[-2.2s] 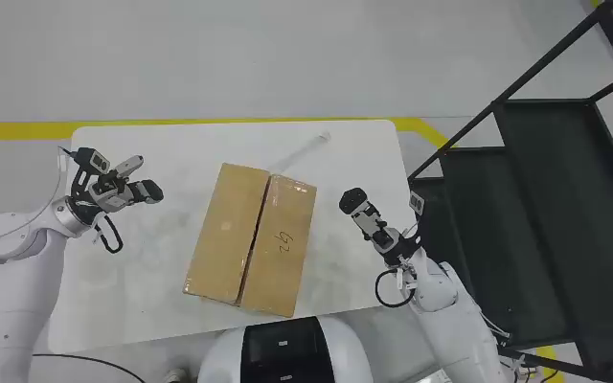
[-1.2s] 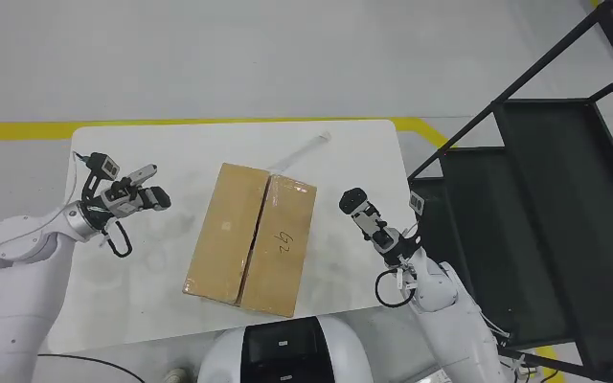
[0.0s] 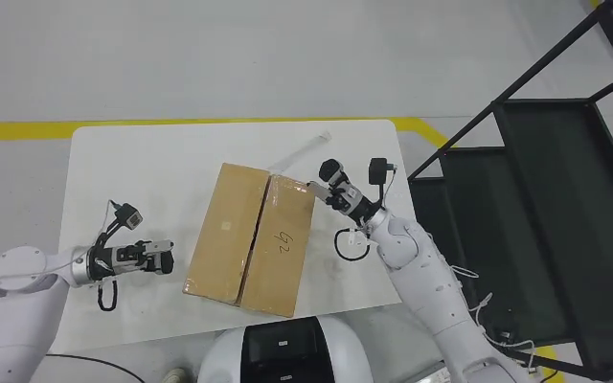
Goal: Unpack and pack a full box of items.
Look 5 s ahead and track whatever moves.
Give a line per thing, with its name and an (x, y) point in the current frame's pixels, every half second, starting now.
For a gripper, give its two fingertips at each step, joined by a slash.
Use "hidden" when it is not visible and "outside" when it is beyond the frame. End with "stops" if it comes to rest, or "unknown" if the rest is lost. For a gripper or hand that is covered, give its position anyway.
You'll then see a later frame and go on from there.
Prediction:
brown cardboard box: (251, 239) (251, 241) (249, 245) (249, 247) (252, 245) (254, 243) (256, 238) (256, 234) (256, 234) (258, 232) (266, 224)
robot's left gripper: (177, 260)/(170, 244) (177, 279)/(177, 267) (184, 295)/(183, 287) (184, 309)/(188, 300) (185, 324)/(192, 317) (190, 321)/(192, 312) (185, 281)/(163, 253) (172, 239)/(134, 205) (169, 252)/(153, 226) (190, 263)/(168, 238) (196, 227)/(172, 193)
robot's right gripper: (309, 187)/(324, 163) (302, 186)/(319, 169) (306, 209)/(317, 185) (312, 205)/(323, 181) (314, 201)/(325, 178) (316, 196)/(327, 175) stops

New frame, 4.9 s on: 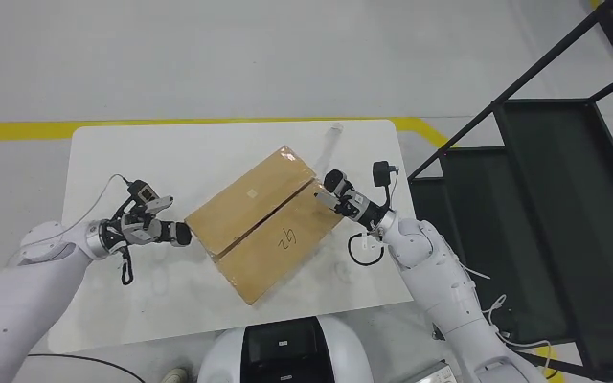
brown cardboard box: (265, 224) (266, 223) (254, 227) (237, 227) (243, 217) (251, 214) stops
robot's left gripper: (195, 232)/(169, 198) (187, 227)/(167, 195) (193, 228)/(181, 196) (181, 210)/(163, 175) (176, 205)/(156, 170) (186, 181)/(168, 145) (169, 190)/(143, 155) (170, 200)/(141, 167) (170, 200)/(146, 170) (169, 212)/(159, 210) (174, 215)/(164, 221)
robot's right gripper: (316, 196)/(327, 175) (338, 209)/(352, 186) (314, 234)/(328, 211) (290, 246)/(304, 219) (309, 239)/(324, 213) (310, 259)/(323, 230) (328, 231)/(335, 201) (324, 228)/(325, 200) (313, 239)/(317, 213) (342, 248)/(322, 237) (346, 254)/(318, 249)

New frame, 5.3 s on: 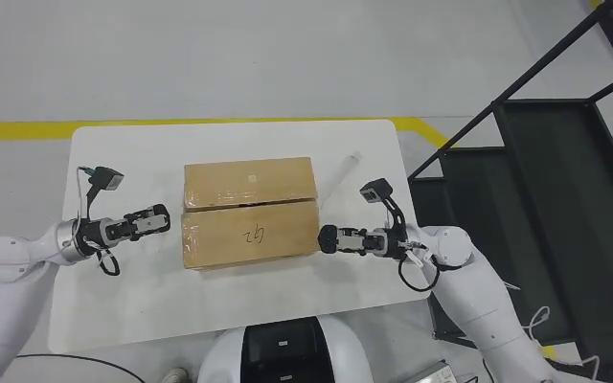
robot's left gripper: (174, 215)/(164, 221) (174, 215)/(164, 221) (174, 215)/(164, 221) (177, 215)/(168, 221) (189, 210)/(181, 211) (194, 200)/(185, 196) (198, 169)/(177, 159) (214, 137)/(206, 109) (206, 129)/(227, 103) (202, 148)/(231, 129) (204, 155)/(234, 140)
robot's right gripper: (341, 242)/(319, 238) (323, 205)/(323, 204) (319, 213)/(312, 214) (329, 251)/(307, 251) (323, 286)/(304, 284) (327, 293)/(307, 288) (327, 295)/(308, 289) (328, 300)/(311, 293) (315, 312)/(307, 303) (301, 313)/(302, 299) (294, 304)/(300, 288)

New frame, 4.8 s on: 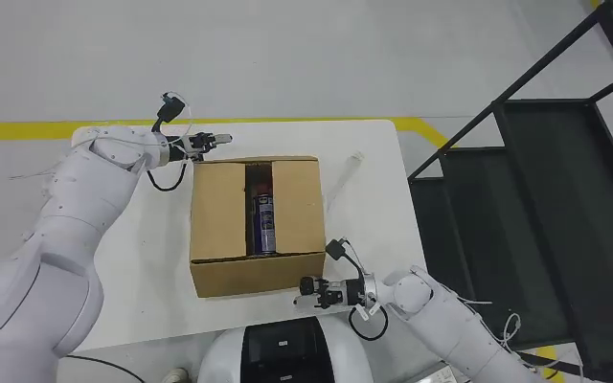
robot's left gripper: (202, 154)/(232, 137) (205, 156)/(234, 140) (183, 140)/(204, 119) (167, 145)/(176, 130) (174, 188)/(179, 191) (164, 215)/(161, 225) stops
robot's right gripper: (296, 303)/(301, 287) (292, 304)/(298, 288) (297, 307)/(295, 284) (289, 280)/(291, 263) (257, 254)/(274, 248) (240, 245)/(260, 242) (240, 245)/(260, 242) (240, 245)/(260, 242) (236, 241)/(259, 240) (230, 230)/(263, 236) (214, 236)/(245, 242)

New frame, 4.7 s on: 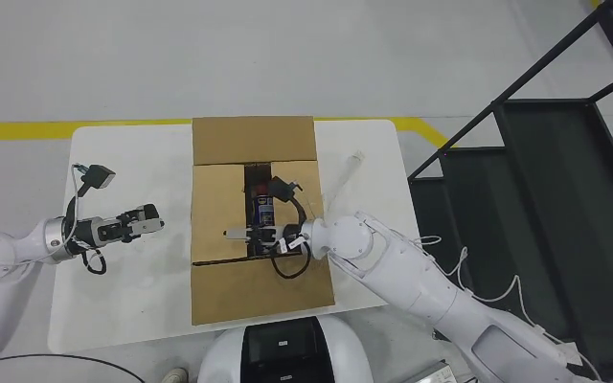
robot's left gripper: (164, 215)/(161, 225) (164, 215)/(161, 225) (164, 215)/(161, 225) (156, 202)/(149, 219) (124, 187)/(106, 217) (158, 181)/(144, 193) (174, 172)/(161, 178) (163, 167)/(148, 171) (137, 181)/(115, 186) (144, 190)/(122, 200) (141, 186)/(116, 194)
robot's right gripper: (225, 232)/(257, 238) (209, 239)/(241, 243) (195, 242)/(228, 241) (175, 256)/(208, 246) (150, 279)/(186, 261) (146, 293)/(181, 272) (147, 302)/(182, 279) (152, 284)/(189, 255) (231, 225)/(260, 221) (222, 234)/(252, 233) (194, 247)/(220, 237)

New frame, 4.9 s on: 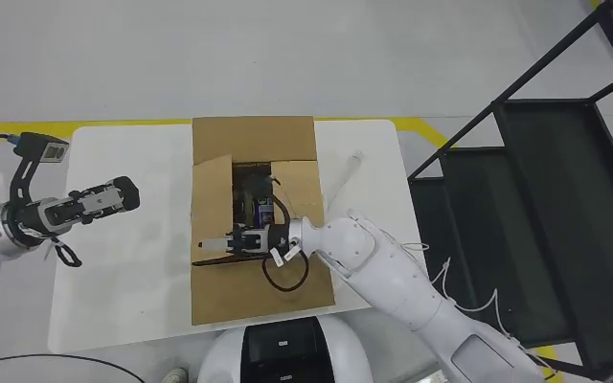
robot's left gripper: (143, 188)/(118, 197) (141, 174)/(115, 184) (170, 167)/(161, 161) (175, 187)/(180, 177) (165, 205)/(171, 192) (169, 211)/(183, 191) (169, 214)/(199, 195) (179, 215)/(214, 200) (186, 213)/(222, 200) (174, 200)/(206, 183) (190, 187)/(217, 191)
robot's right gripper: (201, 244)/(228, 237) (155, 264)/(184, 244) (140, 275)/(171, 252) (150, 279)/(180, 250) (198, 250)/(220, 228) (234, 236)/(248, 219) (242, 233)/(254, 218) (243, 234)/(256, 220) (244, 235)/(256, 221) (244, 235)/(257, 221) (261, 223)/(269, 211)

